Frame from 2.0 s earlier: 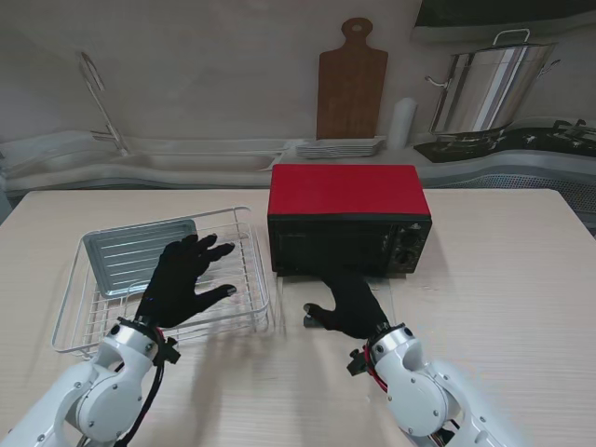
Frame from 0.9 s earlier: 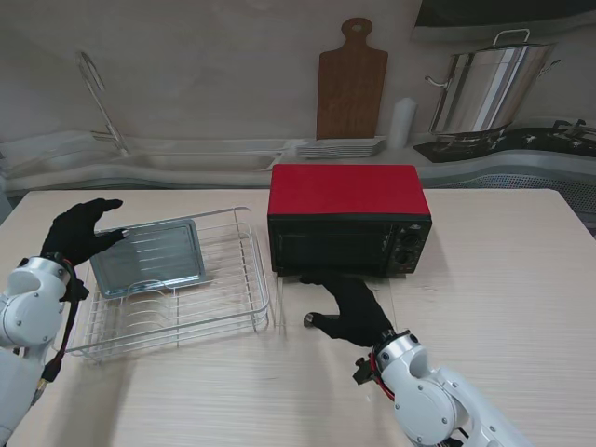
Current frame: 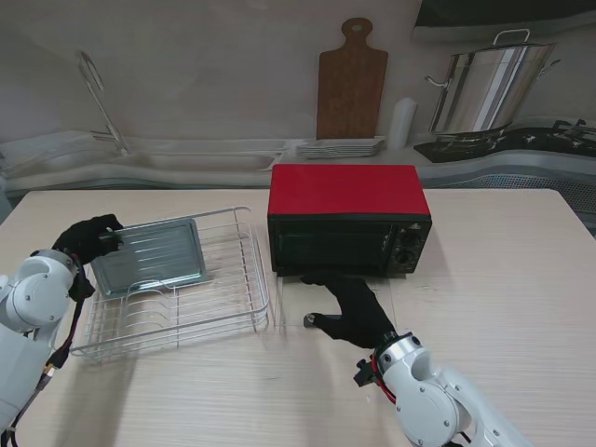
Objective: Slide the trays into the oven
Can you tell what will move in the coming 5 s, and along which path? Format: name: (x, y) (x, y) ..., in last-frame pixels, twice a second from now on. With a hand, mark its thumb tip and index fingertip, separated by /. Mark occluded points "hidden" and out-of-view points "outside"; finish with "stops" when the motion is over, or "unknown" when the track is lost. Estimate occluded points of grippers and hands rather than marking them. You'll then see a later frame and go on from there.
ribbed metal baking tray: (146, 257) (145, 251) (150, 242) (179, 252) (211, 269) (245, 270) (257, 275) (259, 278) (261, 282) (264, 279) (291, 271)
left hand: (121, 240)/(122, 228) (119, 240)/(119, 225) (119, 232)/(120, 217) (144, 242)/(146, 225) (176, 255)/(178, 237) (209, 253)/(211, 235) (223, 255)/(227, 237) (225, 253)/(233, 235) (227, 252)/(239, 233) (223, 248)/(233, 213) (220, 246)/(223, 205)
right hand: (306, 318)/(302, 278) (307, 317)/(303, 278) (310, 312)/(306, 275) (313, 304)/(317, 268) (302, 297)/(326, 268) (291, 300)/(312, 268) (292, 297)/(312, 274) (293, 300)/(310, 282) (295, 302)/(308, 289) (300, 298)/(311, 290) (327, 291)/(335, 286)

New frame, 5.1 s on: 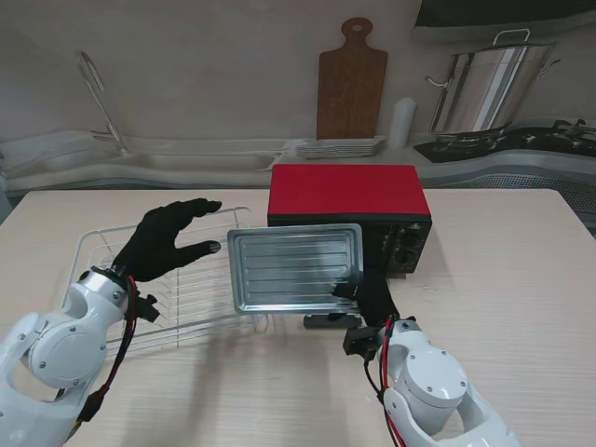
ribbed metal baking tray: (296, 269) (323, 275) (339, 287) (338, 285) (339, 283) (336, 283) (335, 282) (334, 283) (334, 283) (333, 281) (332, 277)
left hand: (220, 246)/(222, 204) (238, 264)/(242, 221) (255, 283)/(262, 242) (257, 277)/(264, 236) (258, 273)/(265, 232) (261, 272)/(268, 232) (262, 273)/(270, 233) (265, 278)/(275, 237) (272, 289)/(285, 247) stops
right hand: (332, 290)/(339, 286) (356, 294)/(358, 294) (372, 307)/(364, 310) (369, 304)/(361, 307) (368, 301)/(360, 305) (366, 299)/(359, 304) (364, 299)/(358, 304) (363, 299)/(357, 304) (363, 299)/(356, 303) (362, 295)/(355, 300) (360, 291)/(353, 295)

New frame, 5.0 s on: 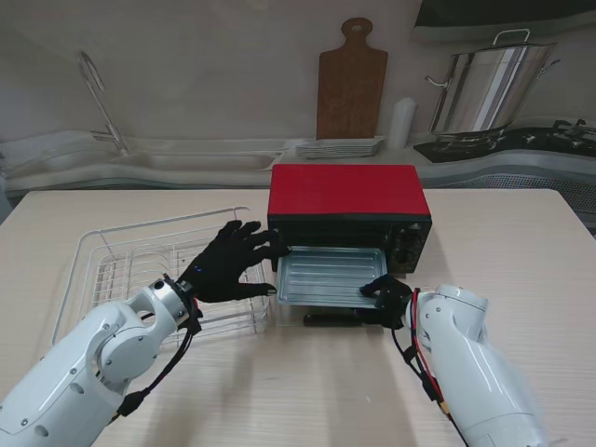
ribbed metal baking tray: (332, 277) (332, 274) (332, 271) (332, 269) (332, 266) (332, 262) (332, 258) stops
right hand: (360, 291)/(353, 295) (359, 288)/(352, 292) (359, 286)/(352, 291) (359, 284)/(351, 289) (359, 280)/(350, 285) (359, 274)/(349, 280) (358, 268)/(347, 277) (358, 263)/(345, 274) (360, 257)/(345, 275) (366, 254)/(346, 277) (375, 252)/(346, 279)

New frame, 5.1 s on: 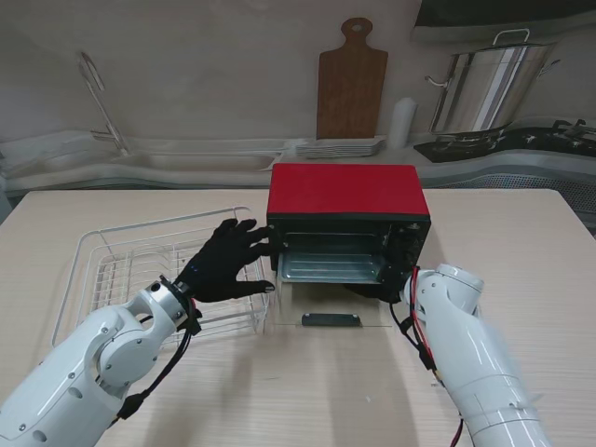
right hand: (376, 251)/(346, 279) (383, 250)/(350, 282) (381, 255)/(354, 284) (370, 265)/(360, 285) (369, 266)/(361, 283) (368, 264)/(358, 281) (372, 260)/(356, 281) (381, 253)/(354, 282) (386, 253)/(358, 283) (389, 257)/(362, 283) (389, 265)/(368, 282)

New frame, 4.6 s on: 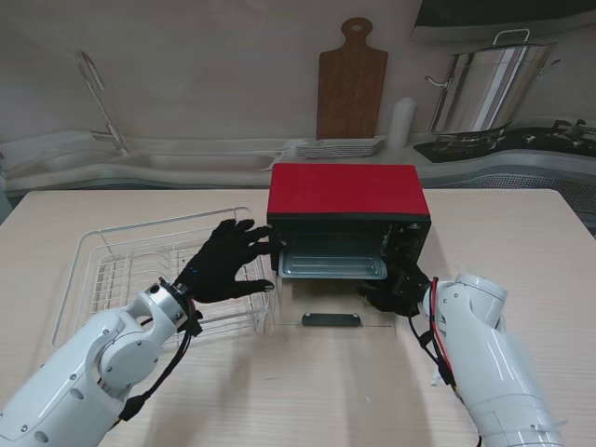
ribbed metal baking tray: (332, 253) (332, 253) (332, 253) (332, 253) (332, 253) (332, 253) (332, 252) (332, 246) (331, 237) (331, 229) (331, 226)
left hand: (274, 287)/(284, 244) (273, 286)/(284, 243) (272, 286)/(283, 244) (272, 289)/(282, 247) (271, 291)/(280, 248) (269, 291)/(279, 247) (267, 291)/(277, 247) (265, 291)/(274, 247) (264, 291)/(273, 247) stops
right hand: (389, 258)/(362, 283) (389, 267)/(370, 282) (387, 278)/(367, 291) (370, 280)/(361, 297) (346, 286)/(346, 296) (326, 299)/(326, 293) (309, 307)/(310, 288) (307, 296)/(310, 276) (304, 283)/(311, 262) (299, 271)/(309, 252) (298, 270)/(310, 249)

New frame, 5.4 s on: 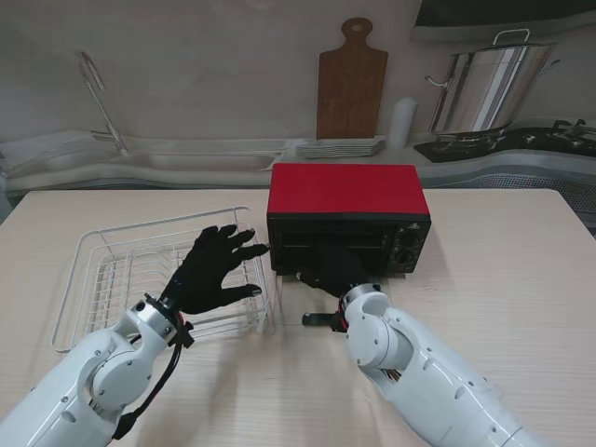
glass oven door with black handle: (335, 302) (335, 302) (335, 302) (335, 301) (334, 294) (333, 275) (333, 253) (332, 243) stops
left hand: (261, 291)/(268, 247) (261, 294)/(269, 250) (260, 294)/(269, 250) (260, 294)/(268, 249) (259, 293)/(267, 248) (259, 293)/(266, 248) (258, 292)/(266, 247) (258, 292)/(265, 247) (259, 296)/(265, 250) (267, 306)/(270, 261) (277, 318)/(276, 273)
right hand: (297, 275)/(310, 251) (304, 319)/(306, 292) (309, 346)/(309, 319) (314, 369)/(312, 341) (318, 362)/(315, 326) (318, 336)/(319, 298) (315, 298)/(319, 264) (310, 277)/(305, 241) (314, 285)/(313, 248) (320, 310)/(323, 267) (325, 336)/(326, 286)

